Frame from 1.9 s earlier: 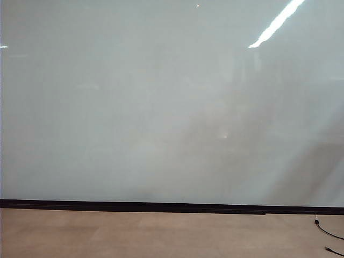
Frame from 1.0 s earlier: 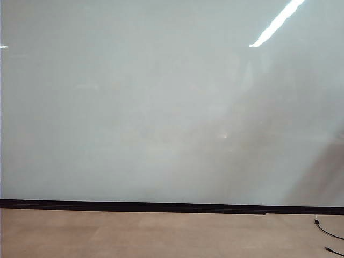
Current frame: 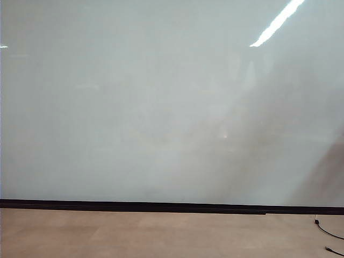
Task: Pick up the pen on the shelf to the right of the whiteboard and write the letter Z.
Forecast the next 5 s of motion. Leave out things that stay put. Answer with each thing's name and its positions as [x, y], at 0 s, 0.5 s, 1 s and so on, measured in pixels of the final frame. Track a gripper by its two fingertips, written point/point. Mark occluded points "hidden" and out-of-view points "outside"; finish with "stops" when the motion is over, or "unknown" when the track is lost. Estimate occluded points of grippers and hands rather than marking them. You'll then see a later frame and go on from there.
robot's right gripper: outside outside outside outside outside outside outside outside outside outside [224, 64]/[228, 65]

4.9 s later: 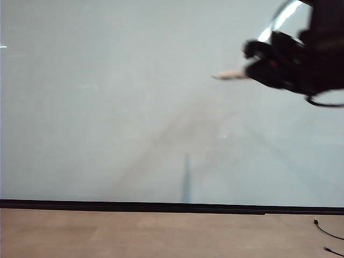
white marker pen: [238, 75] [186, 55] [172, 49] [168, 47] [164, 34] [166, 34] [168, 34] [173, 32] [194, 30] [211, 30] [186, 52]
robot's right gripper: [249, 71]/[253, 72] [194, 48]/[197, 49] [181, 42]/[184, 42] [178, 43]/[180, 44] [171, 25]/[174, 26] [173, 27]/[176, 28] [176, 28]/[179, 29] [184, 25]/[187, 26] [205, 22]/[207, 22] [221, 20]/[224, 21] [190, 8]/[193, 9]

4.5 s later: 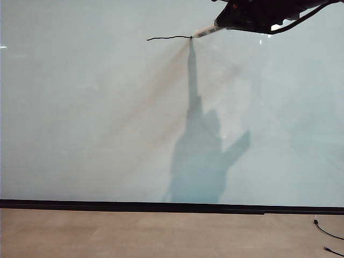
white marker pen: [211, 30] [186, 52] [161, 75] [158, 83] [164, 83] [167, 77] [177, 59] [186, 47] [195, 35] [200, 24] [177, 32]
robot's right gripper: [222, 20]/[224, 21] [190, 8]/[193, 9] [166, 68]/[169, 68] [162, 76]/[165, 76] [168, 76]/[171, 76] [172, 69]/[175, 68] [182, 51]/[185, 51] [194, 34]/[197, 34] [206, 17]/[209, 17] [213, 9]/[216, 9] [185, 19]/[189, 19]

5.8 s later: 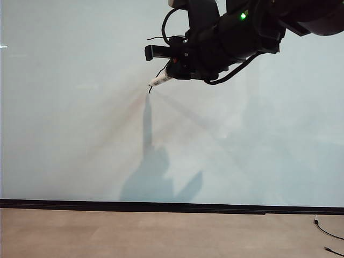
white marker pen: [165, 78] [164, 86] [162, 82] [166, 84] [184, 82] [207, 79] hidden hidden [325, 30] [333, 46] hidden
robot's right gripper: [170, 70]/[173, 71] [168, 80]/[171, 80] [167, 76]/[170, 76] [169, 78]/[172, 79] [188, 77]/[192, 78] [215, 71]/[219, 71] outside outside outside outside outside

